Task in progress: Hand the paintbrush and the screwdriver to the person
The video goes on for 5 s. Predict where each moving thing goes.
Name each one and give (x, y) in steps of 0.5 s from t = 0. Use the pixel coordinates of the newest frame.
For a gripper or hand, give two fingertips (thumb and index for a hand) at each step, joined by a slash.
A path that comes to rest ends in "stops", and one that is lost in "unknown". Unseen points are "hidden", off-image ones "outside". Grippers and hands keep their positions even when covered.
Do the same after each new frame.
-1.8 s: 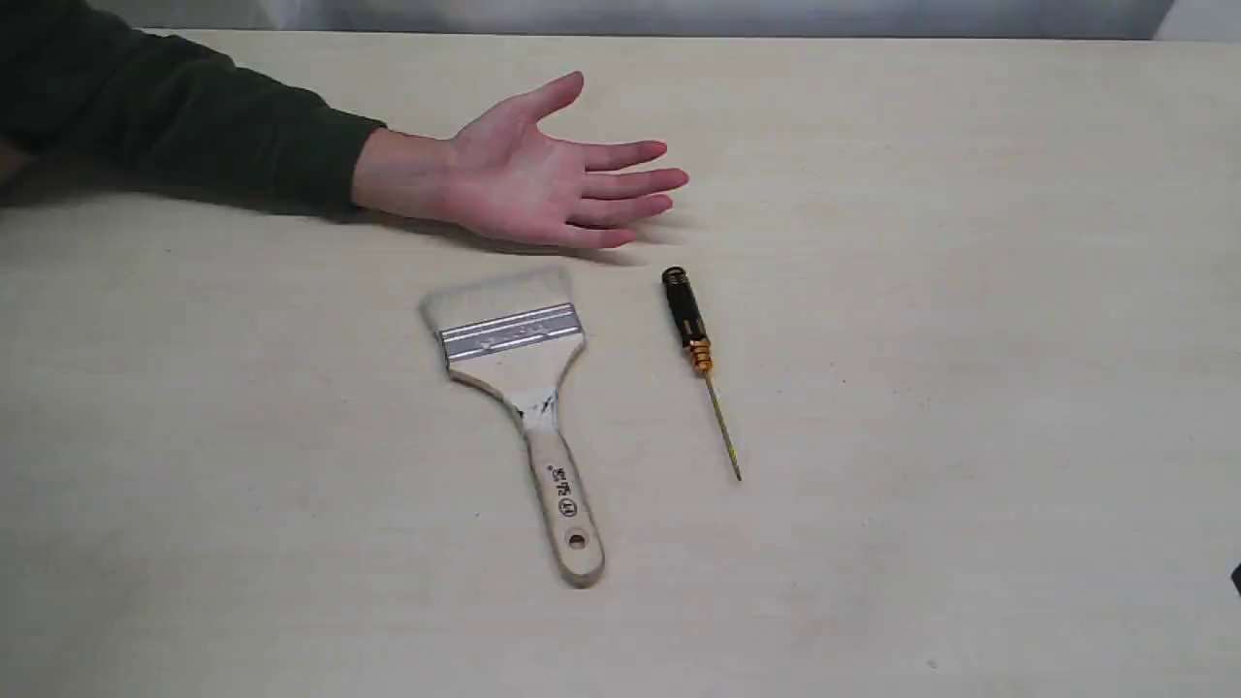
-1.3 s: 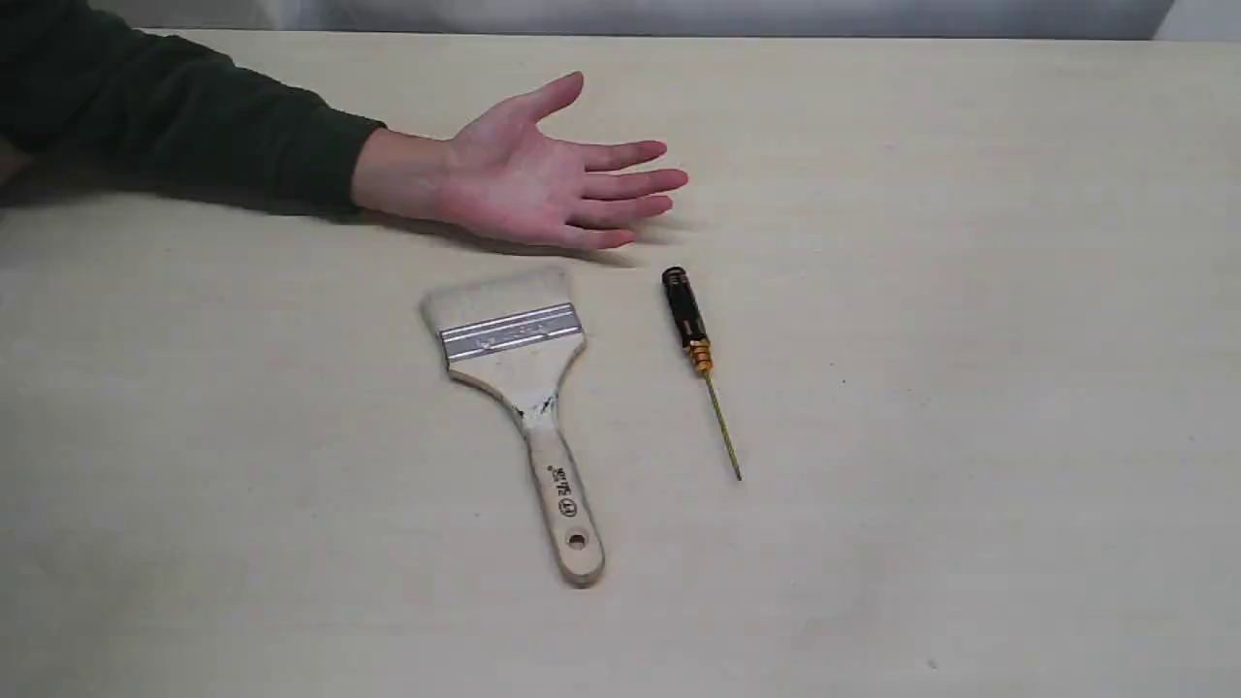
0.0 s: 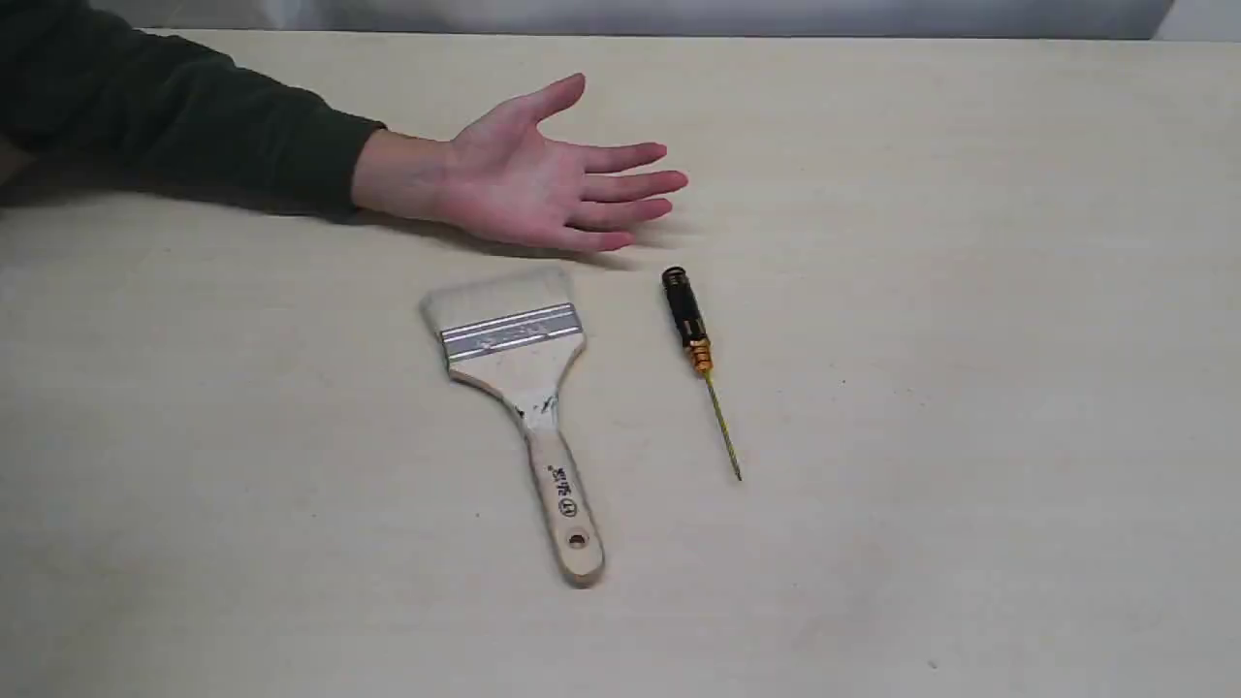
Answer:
black-handled screwdriver: (700, 364) (700, 364) (700, 364) (700, 364) (700, 364) (716, 362) (729, 361) (678, 203) (617, 106) (576, 94) (554, 113)
person's hand: (582, 78)/(665, 149) (582, 78)/(665, 149) (582, 78)/(665, 149) (582, 79)/(665, 150) (586, 83)/(667, 151) (586, 82)/(667, 152) (586, 81)/(667, 153) (584, 83)/(666, 152) (584, 82)/(665, 150) (576, 73)/(630, 133) (563, 60)/(572, 106)
robot's right gripper: outside outside (849, 37)/(878, 31) (694, 214)/(753, 197) (665, 287)/(733, 266) (654, 342)/(721, 316) (683, 342)/(708, 330) (644, 255)/(670, 243) (562, 16)/(590, 7) (546, 139)/(570, 131) (535, 103)/(602, 84)

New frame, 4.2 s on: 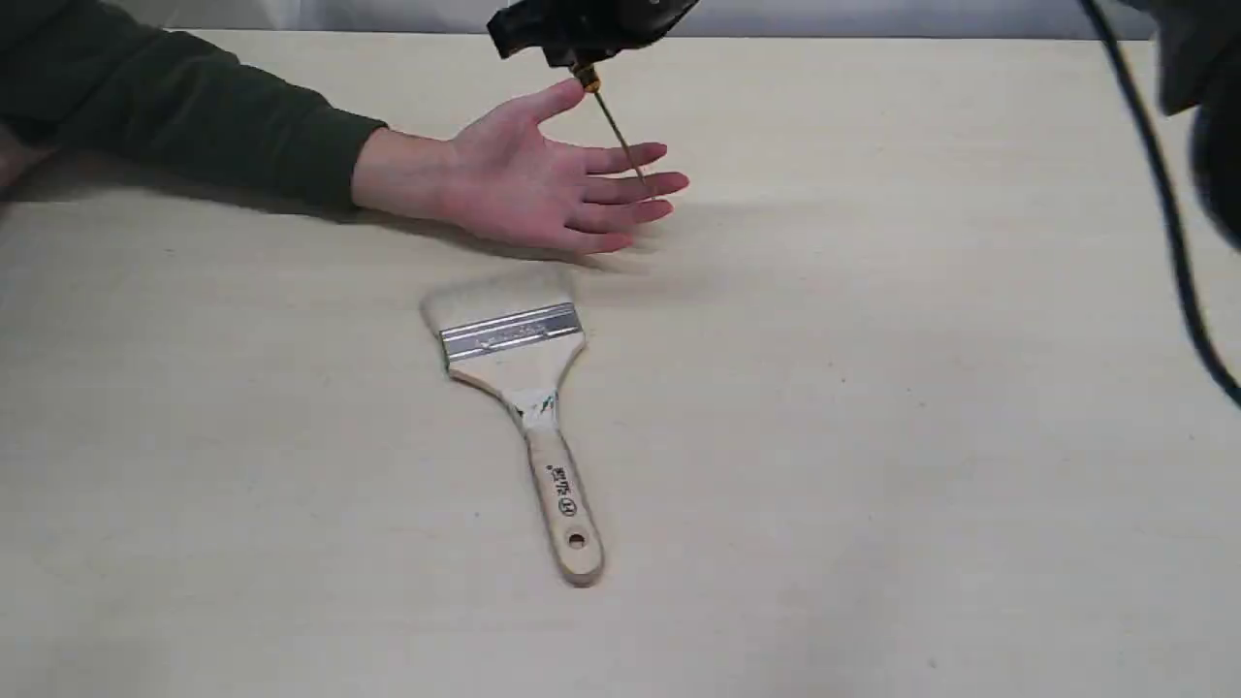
black-handled screwdriver: (589, 83) (567, 102) (545, 120) hidden hidden hidden hidden hidden hidden hidden hidden
person's hand: (584, 81)/(665, 149) (571, 68)/(607, 122) (558, 54)/(549, 95) outside outside outside (508, 0)/(587, 0) (573, 33)/(652, 67) (616, 56)/(695, 113) stops
robot's right gripper: (548, 60)/(574, 51) (545, 146)/(571, 137) (559, 45)/(631, 28) (615, 101)/(692, 82) (529, 350)/(606, 311) (512, 424)/(595, 381) (508, 430)/(590, 391) (498, 430)/(580, 393) (472, 455)/(547, 408) (497, 463)/(566, 417) (524, 449)/(558, 423)

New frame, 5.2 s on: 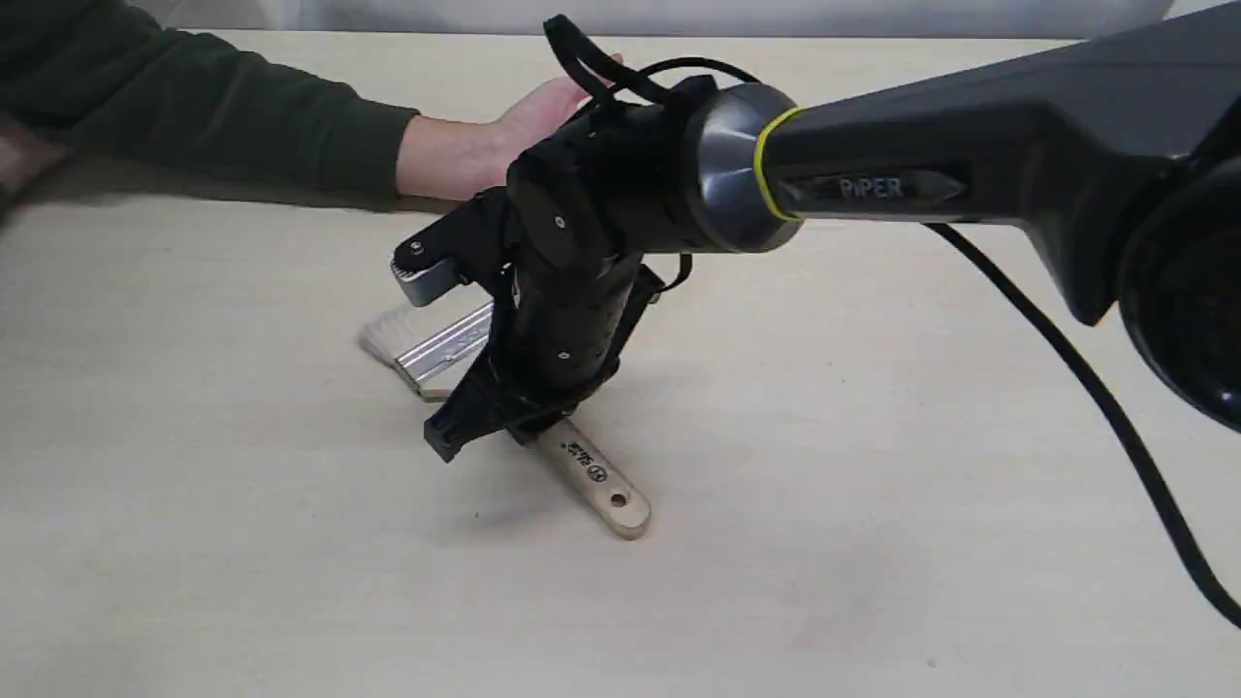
wide wooden paintbrush: (506, 392) (456, 301) (503, 229) (550, 158) (597, 87) (458, 49) (319, 11) hidden hidden hidden (4, 405)
robot's right gripper: (516, 442)/(550, 416) (470, 352)/(508, 324) (551, 133)/(592, 115) (566, 104)/(603, 90) (591, 130)/(643, 112) (590, 70)/(670, 48) (698, 95)/(728, 86) (856, 192)/(864, 190) (1022, 312)/(1030, 311) (1089, 398)/(1096, 396) (1187, 358)/(1196, 354)

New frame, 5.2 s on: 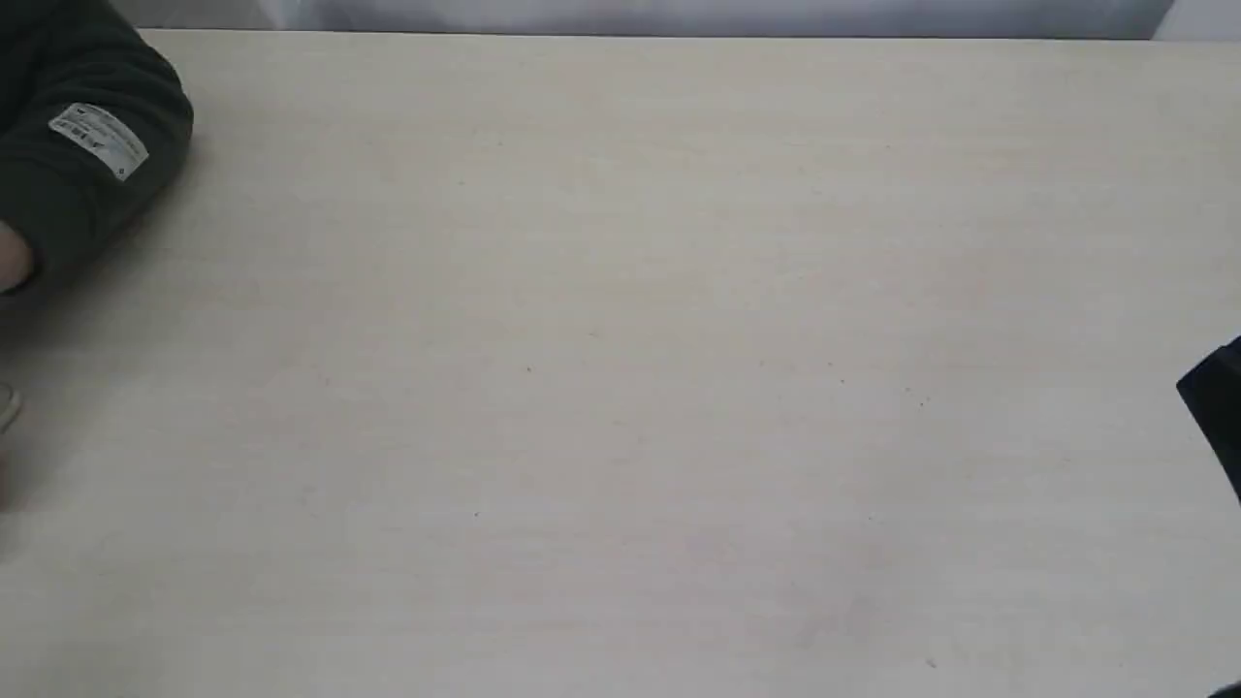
robot's right gripper: (1199, 373)/(1208, 368) (1172, 399)/(1181, 393) (1173, 398)/(1181, 394) (1173, 398)/(1181, 394) (1231, 397)/outside outside outside outside outside stops

